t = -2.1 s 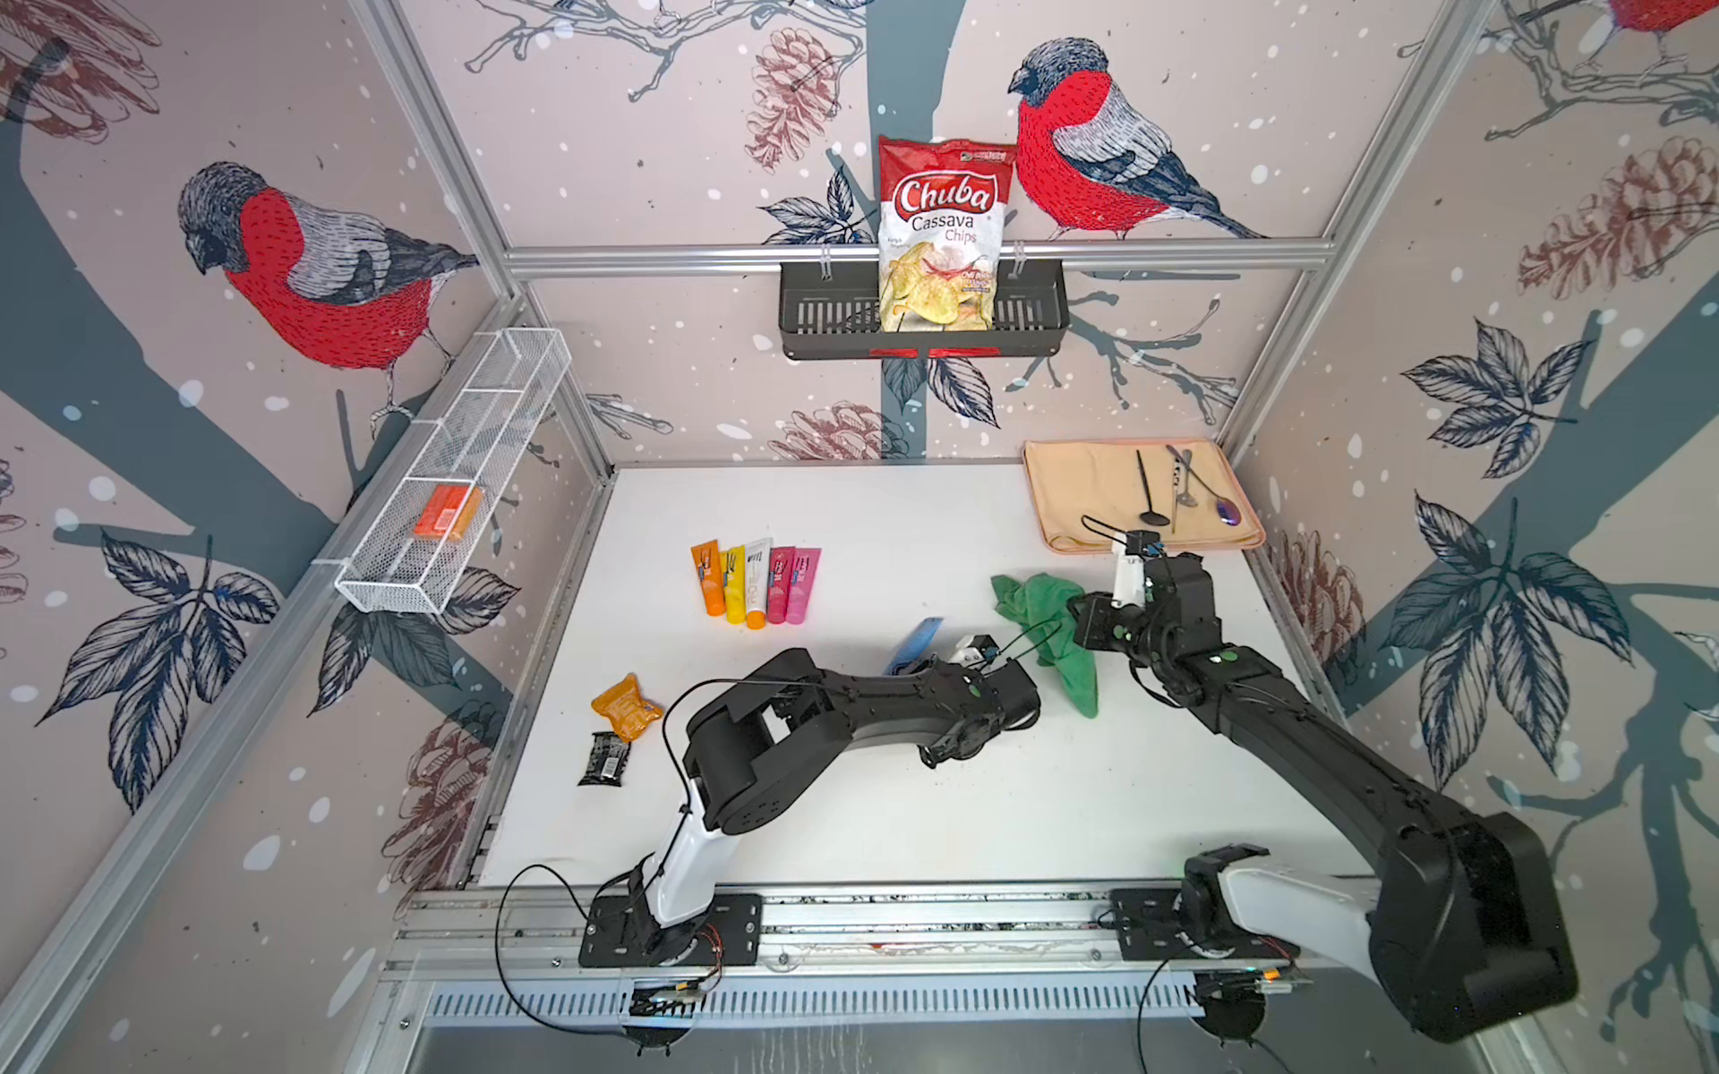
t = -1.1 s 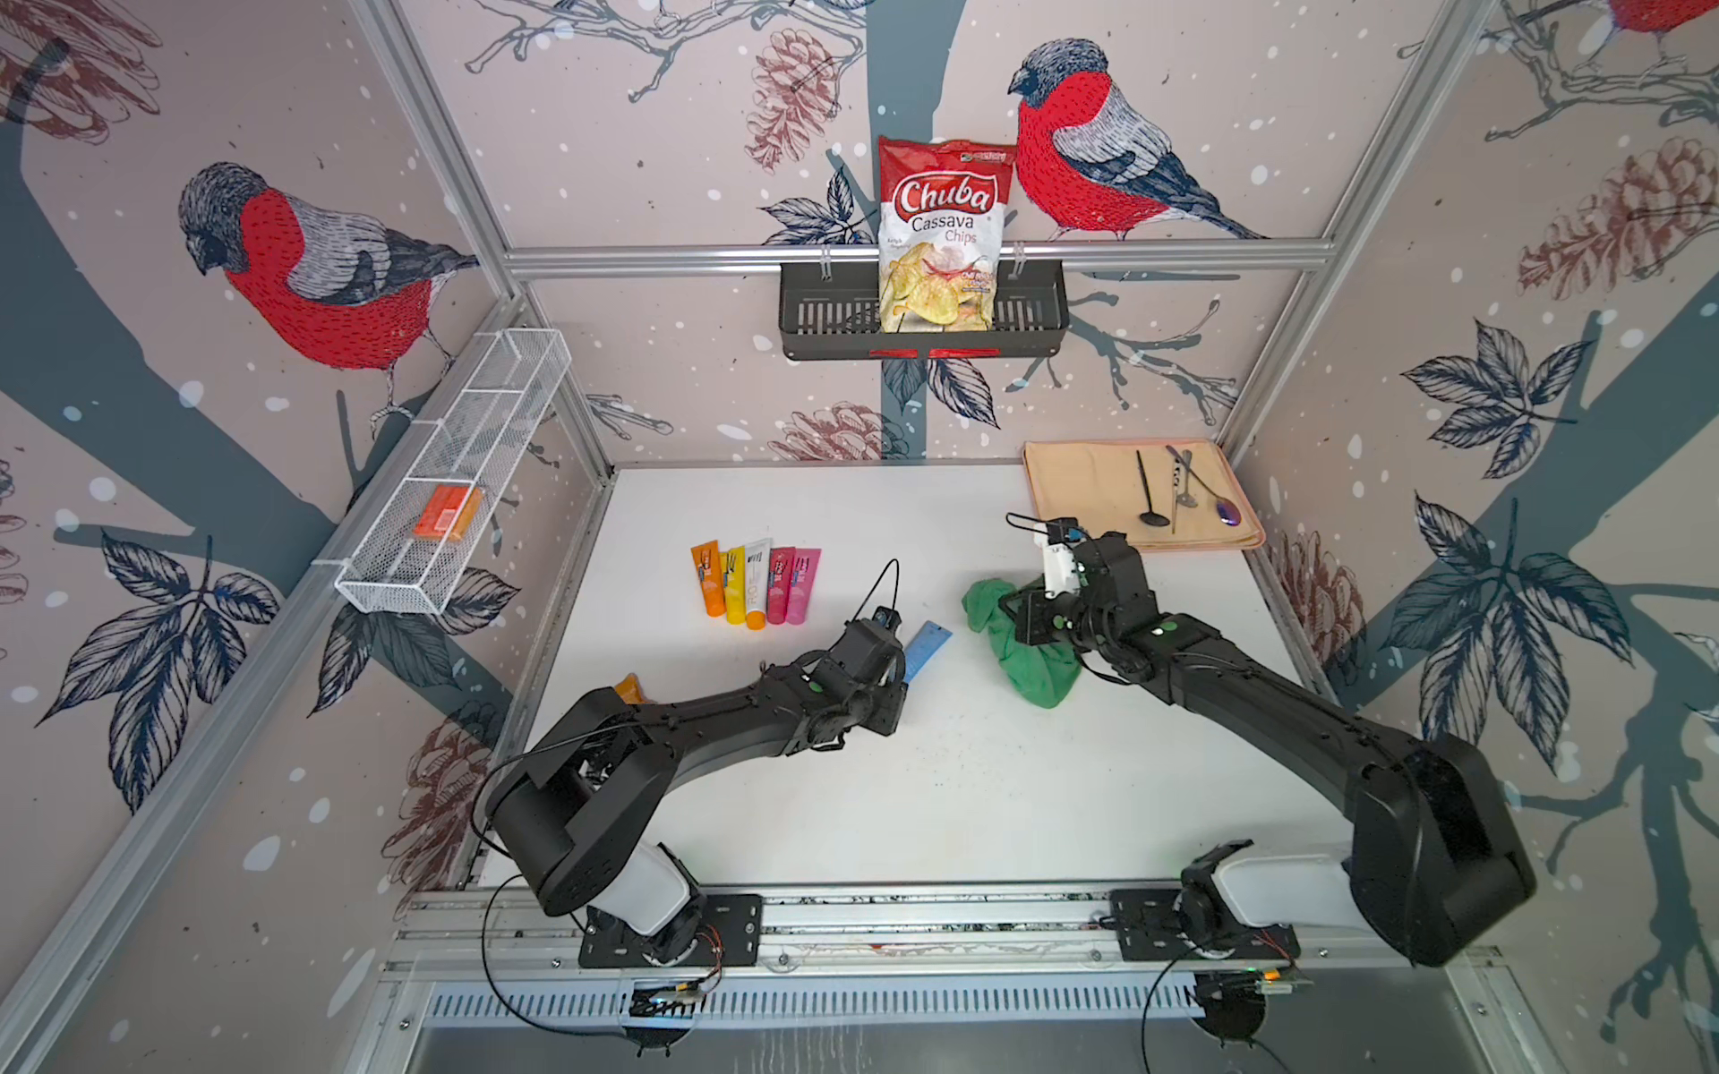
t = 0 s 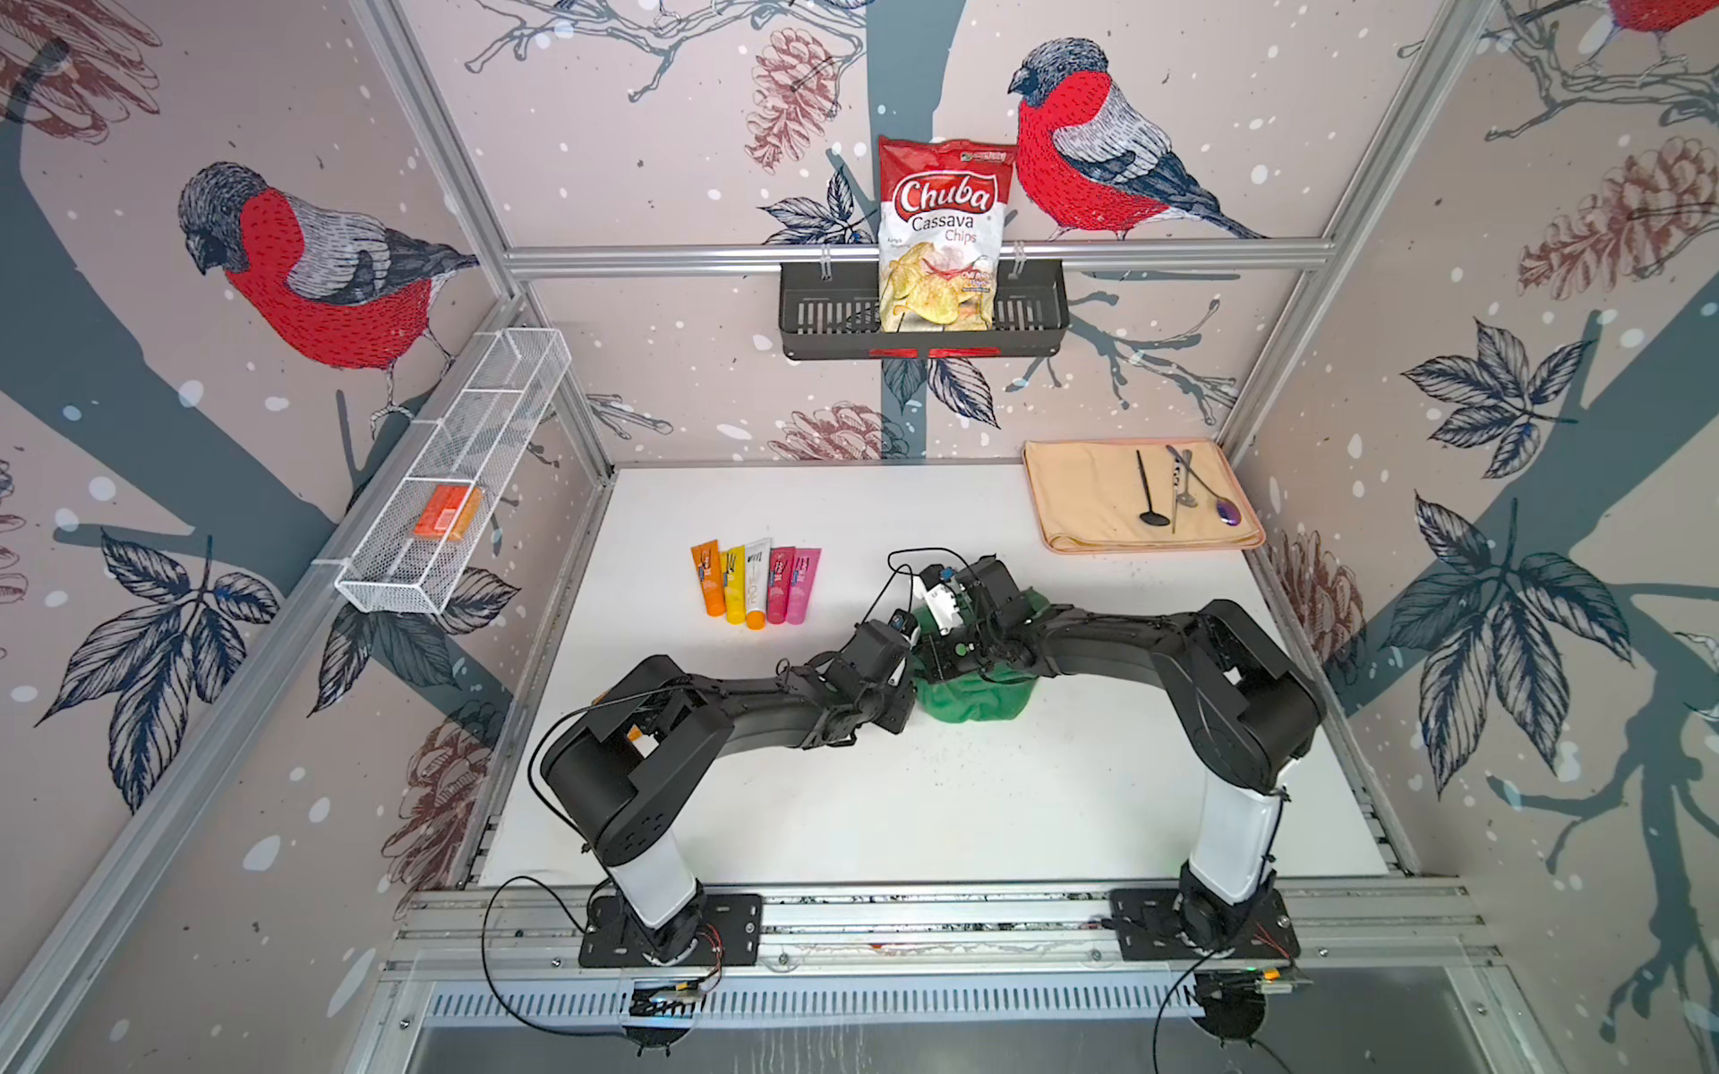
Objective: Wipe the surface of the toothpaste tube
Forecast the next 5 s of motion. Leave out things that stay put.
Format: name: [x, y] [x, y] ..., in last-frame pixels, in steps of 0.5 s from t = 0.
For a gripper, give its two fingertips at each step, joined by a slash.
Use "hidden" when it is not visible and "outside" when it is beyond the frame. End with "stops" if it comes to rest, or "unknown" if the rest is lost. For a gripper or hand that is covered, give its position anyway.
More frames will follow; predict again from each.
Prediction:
blue toothpaste tube: hidden [921, 658] hidden [916, 658] [935, 649] [970, 591] [999, 558] stops
green cloth: [972, 671] [981, 665] [976, 677] [979, 671] [1051, 645] [1091, 634] [1091, 634] [1085, 636] [1069, 639] stops
robot's left gripper: [895, 688]/[908, 694] [891, 684]/[903, 690] [892, 685]/[904, 691] [890, 687]/[902, 694] [902, 685]/[913, 692] [947, 605]/[959, 610] [978, 578]/[990, 582] [960, 583]/[998, 596] [844, 592]/[877, 598] [796, 584]/[826, 586] [786, 597]/[811, 599]
robot's right gripper: [900, 668]/[901, 668] [957, 627]/[958, 627] [914, 669]/[916, 669] [912, 658]/[913, 658] [1052, 601]/[1054, 601] [1110, 600]/[1112, 600] [1103, 600]/[1106, 600] [1083, 600]/[1084, 601] [1040, 608]/[1042, 608] stops

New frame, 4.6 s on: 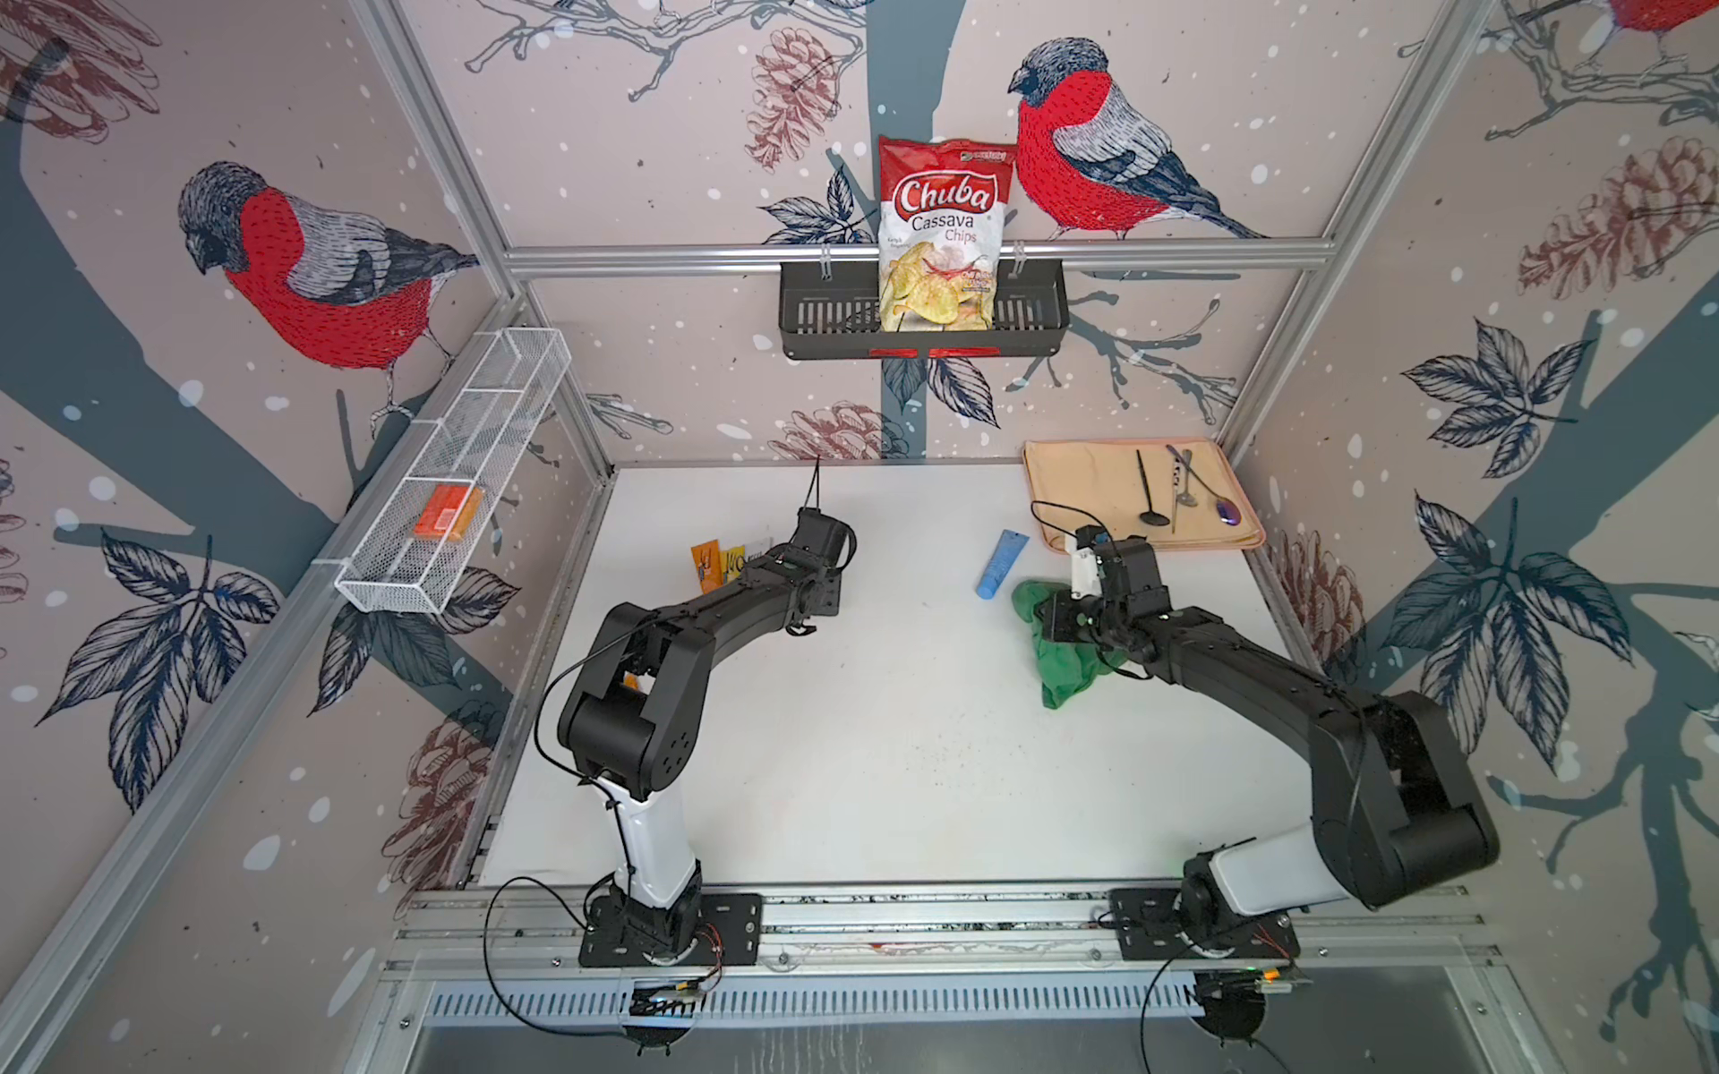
pink toothpaste tube: hidden hidden hidden [903, 635] [959, 698] hidden hidden hidden [956, 687] hidden [954, 687]
green cloth: [1066, 639] [1065, 639] [1064, 639] [1050, 652] [1023, 679] stops
robot's left gripper: [789, 587]/[818, 589] [787, 599]/[810, 601] [803, 606]/[817, 608] [905, 674]/[916, 682] [928, 707]/[938, 718] stops
robot's right gripper: [1035, 611]/[1037, 611] [1034, 611]/[1036, 611] [1033, 610]/[1035, 610] [1036, 608]/[1038, 608] [974, 666]/[976, 665] [945, 685]/[946, 685] [985, 667]/[987, 667] [941, 687]/[942, 687] [988, 650]/[990, 650] [940, 678]/[942, 678] [972, 664]/[974, 665]

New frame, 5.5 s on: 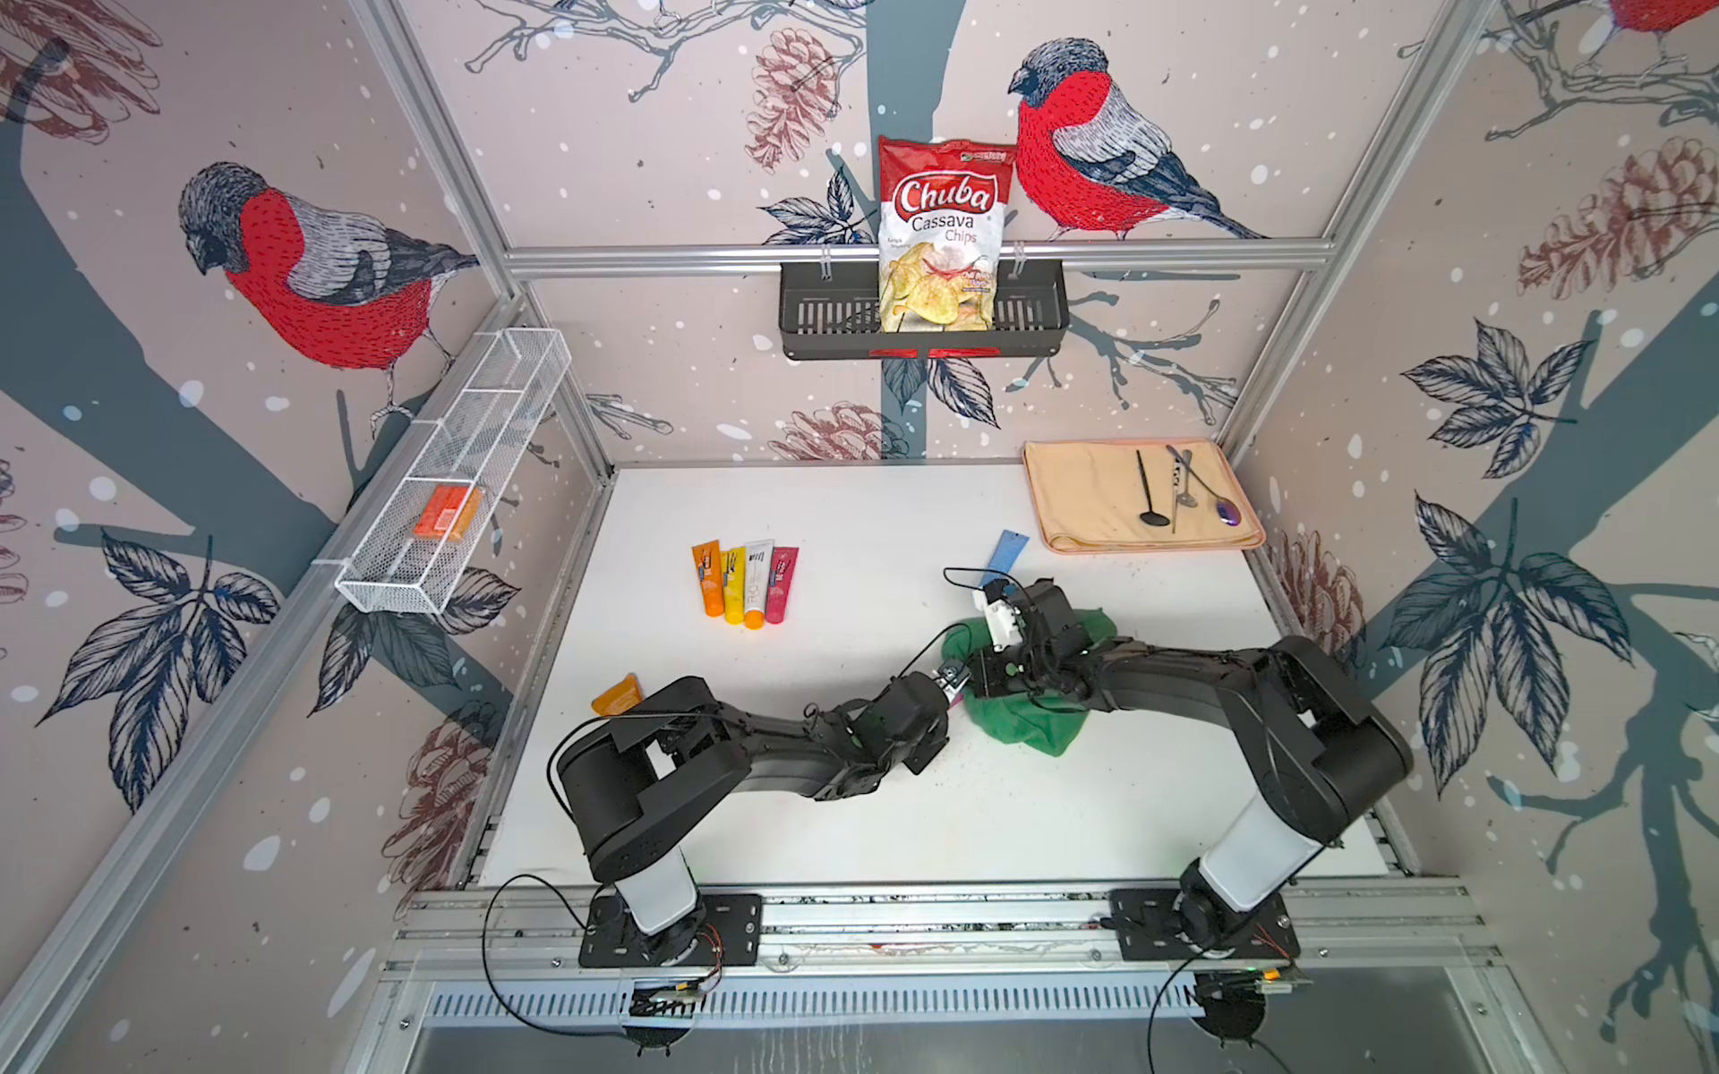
pink toothpaste tube: [954, 687] hidden [948, 687] [943, 690] hidden [944, 678] [947, 676] [950, 674] [941, 675] [930, 658] [925, 646]
green cloth: [1026, 682] [1007, 685] [1021, 682] [1007, 687] [1009, 688] [1030, 682] [1048, 675] [1066, 667] stops
robot's left gripper: [924, 703]/[935, 714] [921, 701]/[932, 712] [919, 700]/[930, 711] [914, 700]/[925, 710] [913, 697]/[924, 708] [917, 694]/[928, 705] [920, 682]/[932, 693] [925, 687]/[937, 694] [915, 696]/[926, 698] [903, 683]/[914, 685] [894, 677]/[907, 682]
robot's right gripper: [953, 676]/[955, 676] [936, 687]/[937, 687] [971, 663]/[973, 663] [925, 688]/[926, 688] [968, 667]/[970, 667] [949, 675]/[951, 675] [979, 659]/[981, 659] [1103, 629]/[1104, 630] stops

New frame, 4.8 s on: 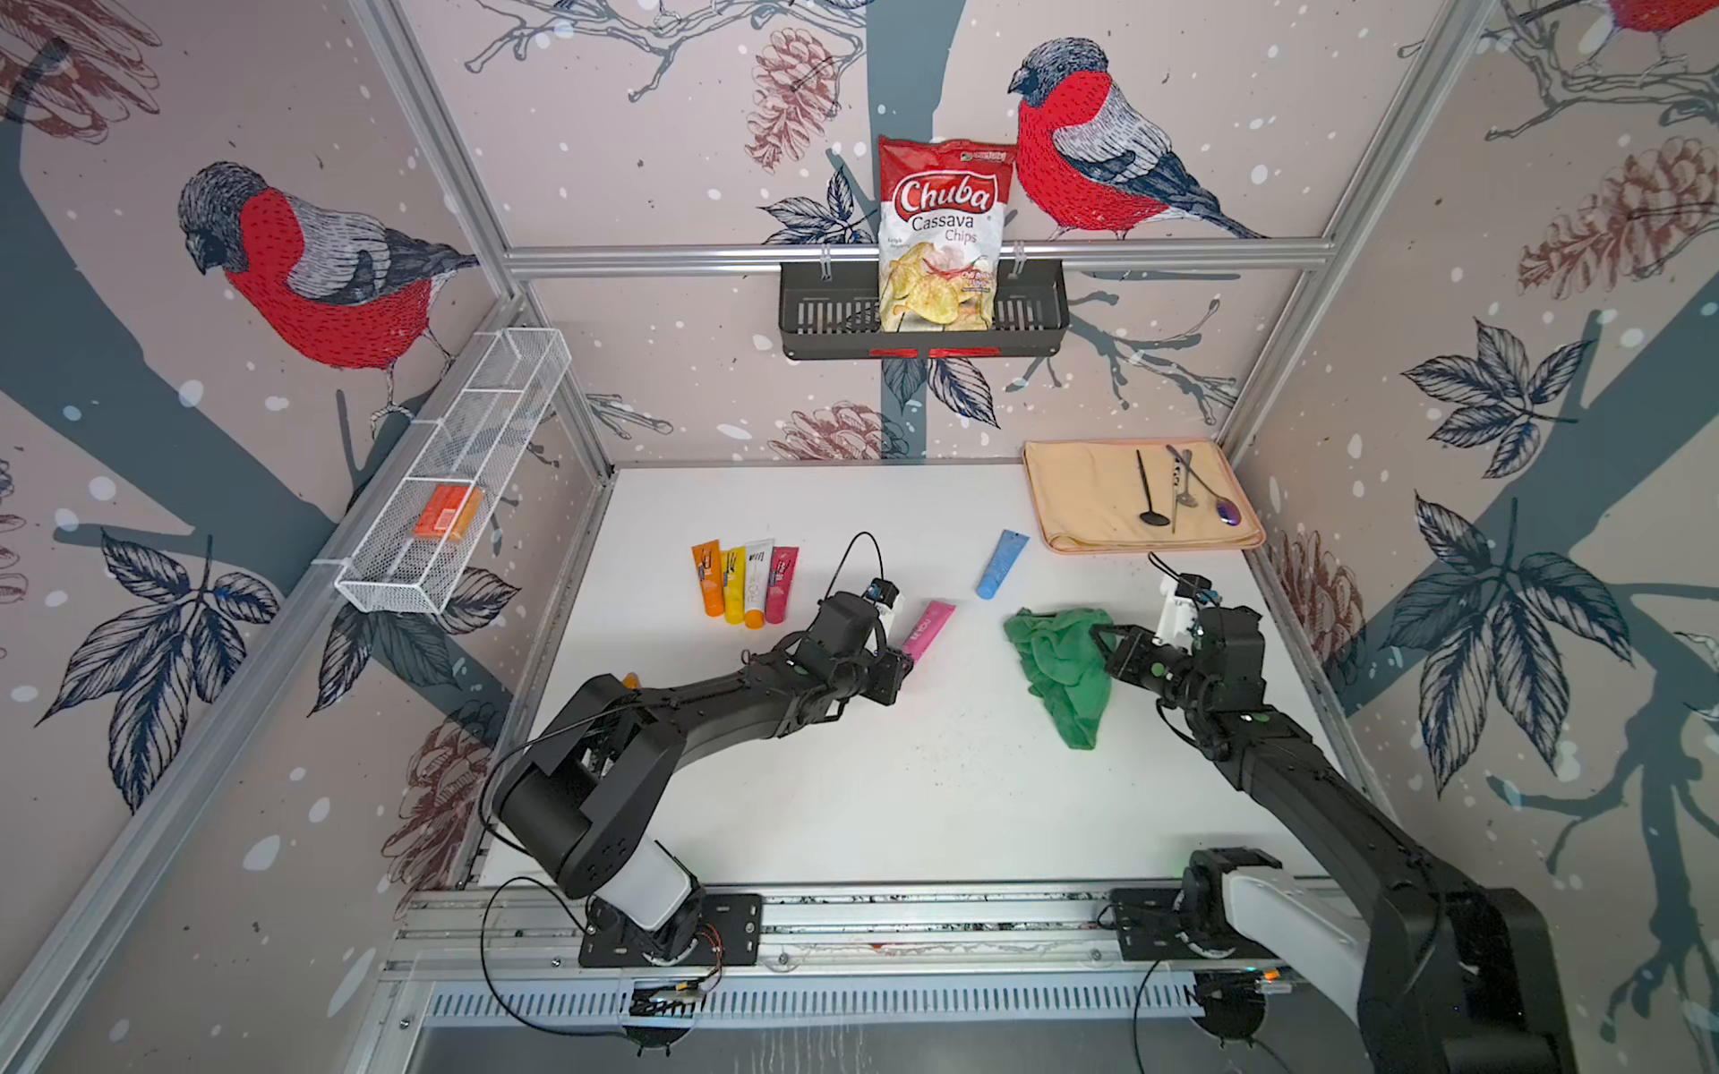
pink toothpaste tube: [924, 634] [926, 664] [924, 669] [924, 668] [926, 665] [925, 662] hidden [913, 639] [909, 648] [894, 659] [892, 661]
robot's left gripper: [895, 659]/[907, 663] [894, 685]/[919, 696] [888, 655]/[914, 663] [891, 676]/[915, 681] [896, 690]/[920, 696] [893, 697]/[905, 702] [884, 678]/[895, 683] [868, 672]/[877, 680] [873, 684]/[880, 693] [891, 679]/[908, 699] [848, 619]/[878, 627]

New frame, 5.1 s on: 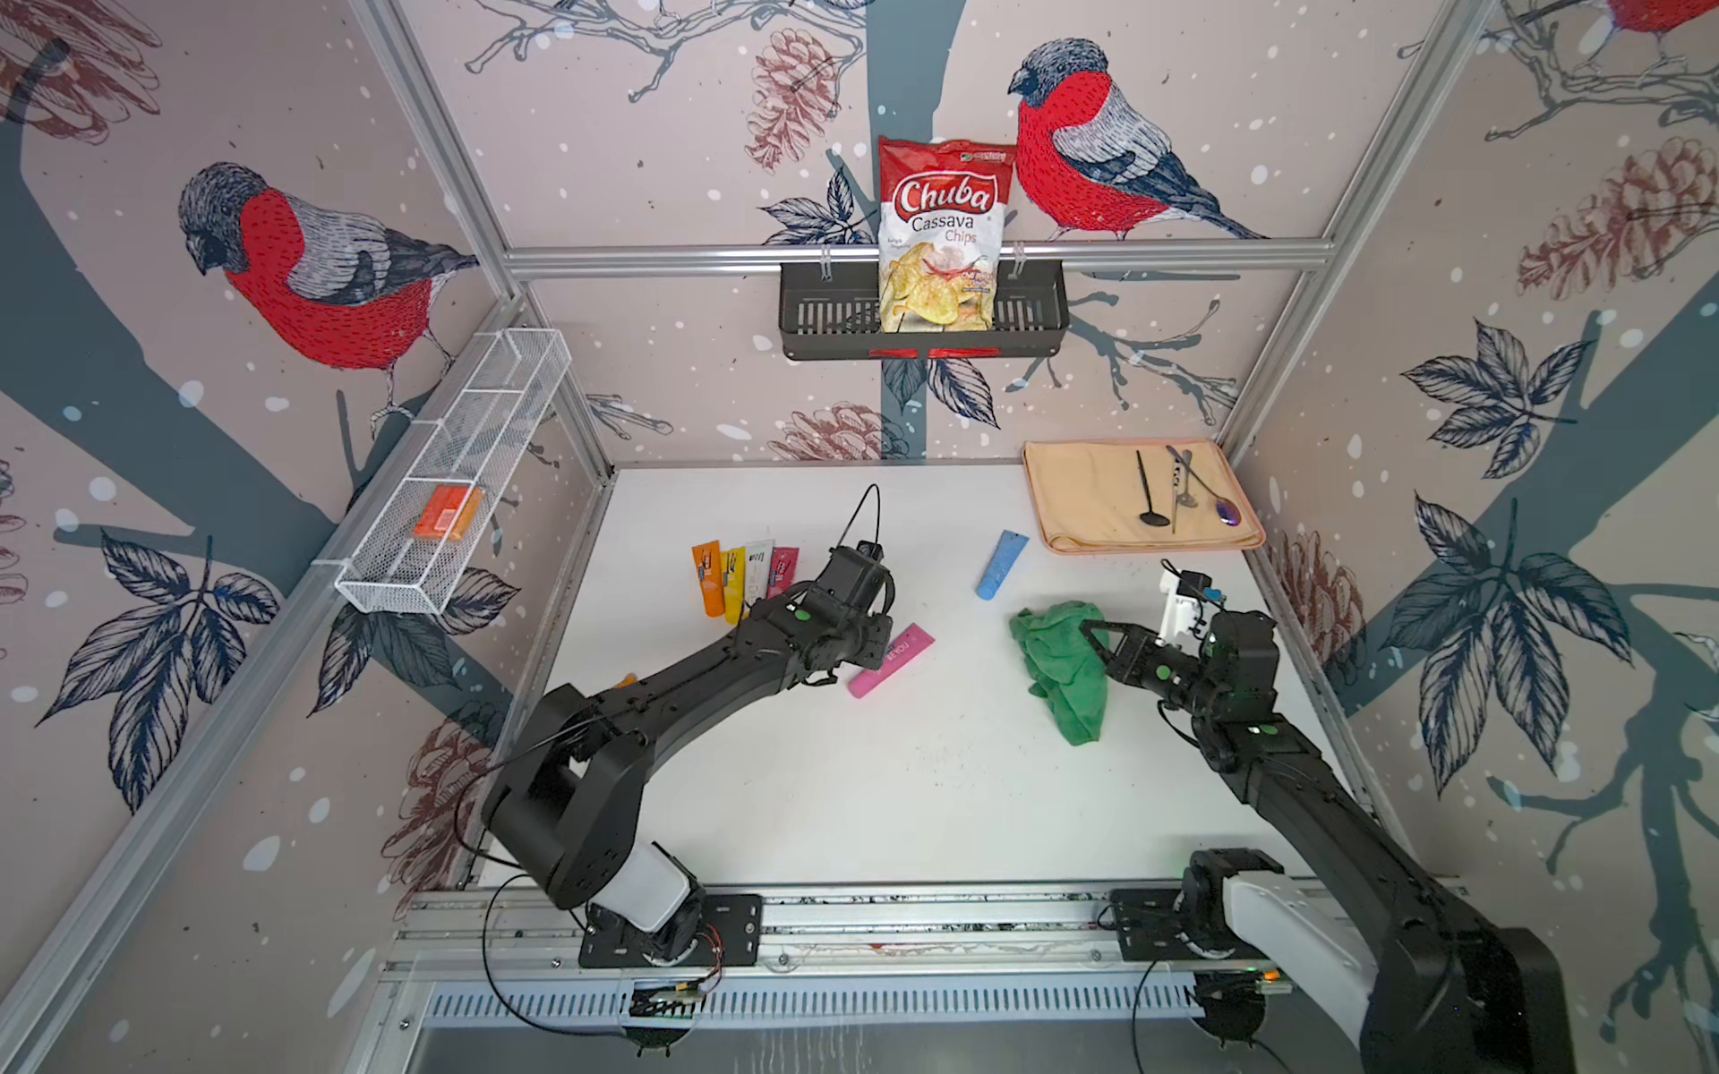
green cloth: [1064, 663] [1058, 663] [1052, 663] [1050, 663] [1054, 660] [1061, 658] [1061, 658] [1058, 660] [1038, 653] [1024, 647] [1021, 642]
robot's left gripper: [853, 627]/[882, 635] [850, 678]/[880, 688] [867, 663]/[891, 669] [878, 671]/[884, 672] [901, 668]/[904, 671] [894, 678]/[896, 681] [907, 691]/[920, 709] [920, 655]/[952, 673] [874, 683]/[908, 695] [869, 699]/[899, 709] [889, 704]/[898, 708]
robot's right gripper: [1084, 625]/[1085, 625] [1061, 629]/[1062, 630] [1058, 627]/[1059, 628] [1060, 625]/[1061, 626] [1067, 622]/[1068, 622] [1074, 620]/[1075, 620] [1074, 620]/[1076, 620] [1070, 622]/[1071, 622] [1026, 613]/[1027, 614] [999, 606]/[1000, 606] [1001, 602]/[1002, 602]

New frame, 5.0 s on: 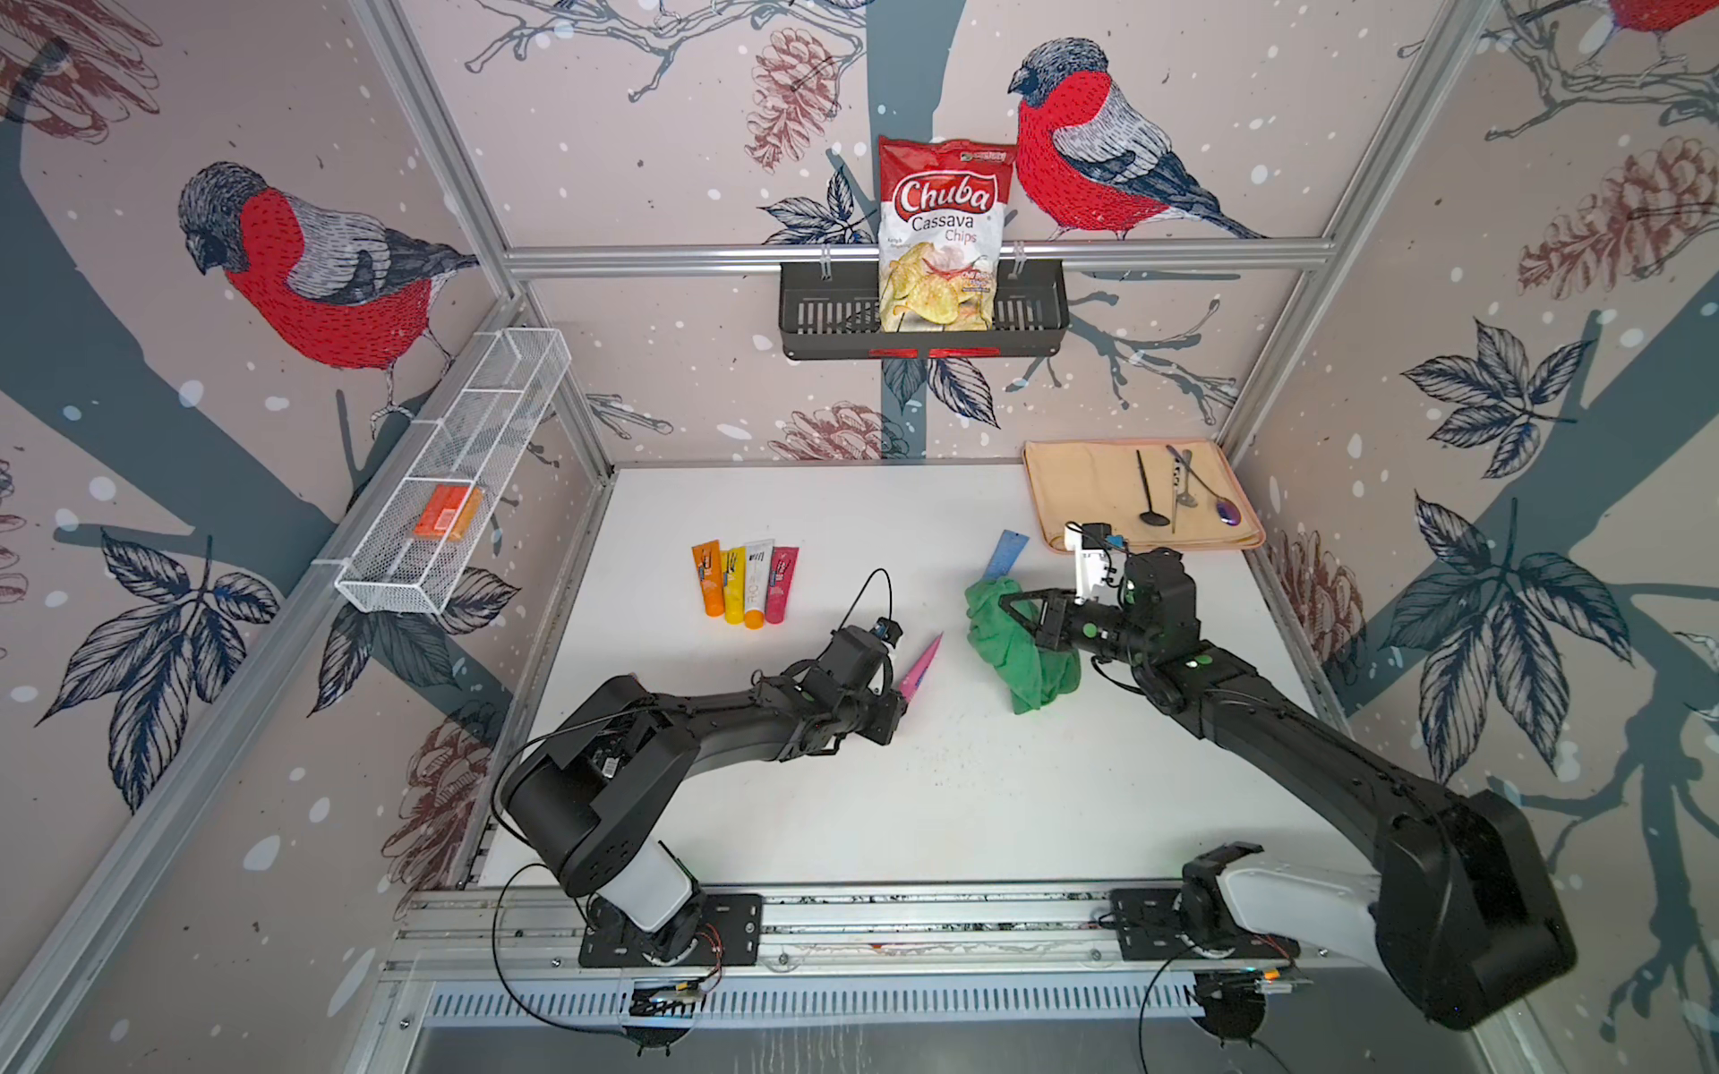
pink toothpaste tube: [916, 669] [945, 679] [943, 685] [929, 705] [927, 701] [927, 698] [928, 695] [935, 656] [955, 573] [976, 541] [987, 546]
green cloth: [1021, 642] [1023, 636] [1013, 644] [980, 669] [980, 669] [980, 661] [988, 662] [1009, 661] [1059, 661] stops
robot's left gripper: [891, 704]/[899, 708] [904, 708]/[922, 724] [880, 696]/[914, 719] [888, 728]/[919, 747] [902, 721]/[916, 729] [905, 718]/[917, 725] [906, 713]/[918, 720] [891, 703]/[904, 709] [910, 614]/[924, 619] [952, 549]/[964, 554] [961, 566]/[973, 571]
robot's right gripper: [1001, 601]/[1002, 601] [1023, 591]/[1024, 591] [987, 599]/[988, 599] [936, 658]/[937, 658] [919, 693]/[920, 692] [974, 657]/[976, 657] [932, 693]/[933, 692] [1067, 633]/[1069, 634] [1118, 645]/[1120, 646] [1102, 647]/[1103, 648] [1095, 647]/[1097, 648]

